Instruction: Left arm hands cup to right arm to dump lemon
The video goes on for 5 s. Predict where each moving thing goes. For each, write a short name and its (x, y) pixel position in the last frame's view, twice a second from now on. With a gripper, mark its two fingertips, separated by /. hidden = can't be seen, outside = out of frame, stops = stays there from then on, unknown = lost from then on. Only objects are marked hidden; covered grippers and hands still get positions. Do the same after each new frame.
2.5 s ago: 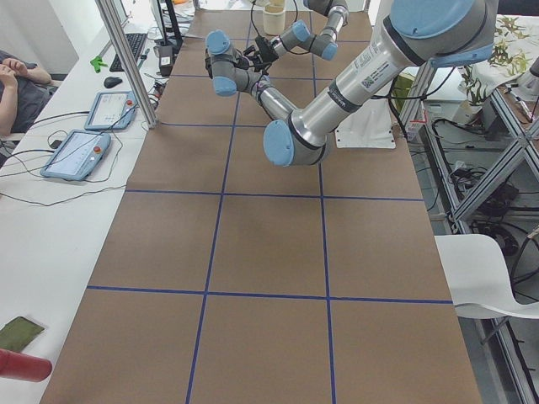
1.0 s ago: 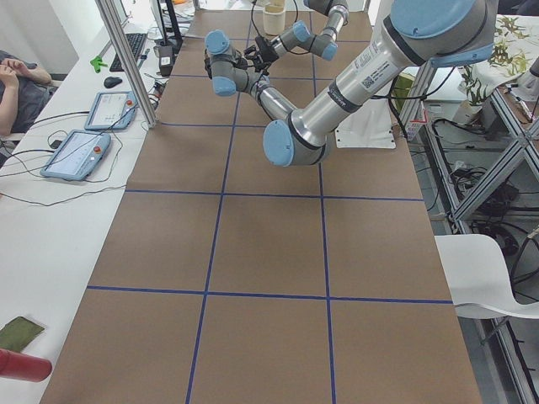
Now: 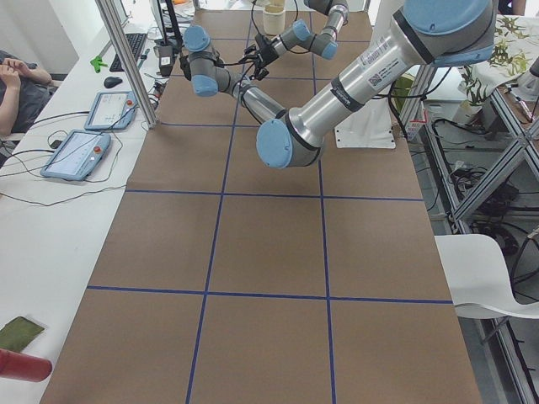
white mug: hidden hidden hidden hidden hidden (199, 200) (212, 206) (230, 213) (247, 221) (252, 225) (252, 226)
robot's left gripper: (219, 78)/(219, 77) (203, 92)/(203, 92) (188, 113)/(187, 112) (180, 138)/(180, 137) (159, 155)/(159, 154) (191, 194)/(191, 194) (227, 211)/(227, 210) (241, 221)/(241, 220) (248, 224)/(249, 223) (251, 228)/(252, 216) (241, 221)/(245, 199)
robot's right gripper: (247, 80)/(240, 63) (240, 73)/(234, 57) (234, 51)/(229, 38) (239, 34)/(237, 23) (241, 31)/(240, 21) (243, 32)/(241, 21) (246, 29)/(245, 20) (248, 25)/(247, 18) (250, 23)/(248, 16) stops

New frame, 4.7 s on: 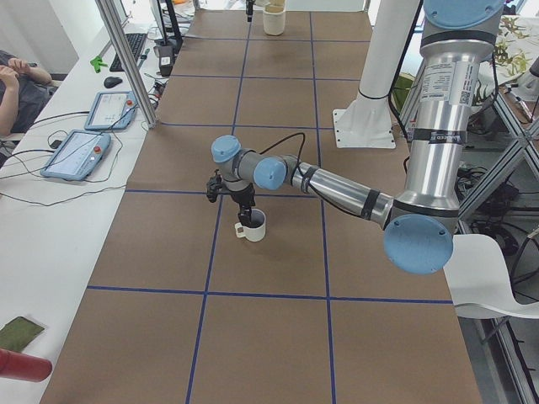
robot's left gripper: (250, 225)/(252, 207) (234, 225)/(240, 202) (230, 243)/(235, 218) (228, 264)/(233, 236) (227, 274)/(234, 246) (226, 274)/(234, 246) (227, 273)/(234, 245) (230, 278)/(238, 250) (233, 283)/(242, 255) (233, 287)/(243, 259) (234, 289)/(244, 261)
robot's right gripper: (250, 22)/(249, 15) (253, 17)/(251, 10) (263, 13)/(261, 6) (267, 13)/(266, 6) (268, 5)/(269, 1) (269, 5)/outside (269, 3)/outside outside (271, 0)/outside (270, 2)/outside (269, 5)/outside

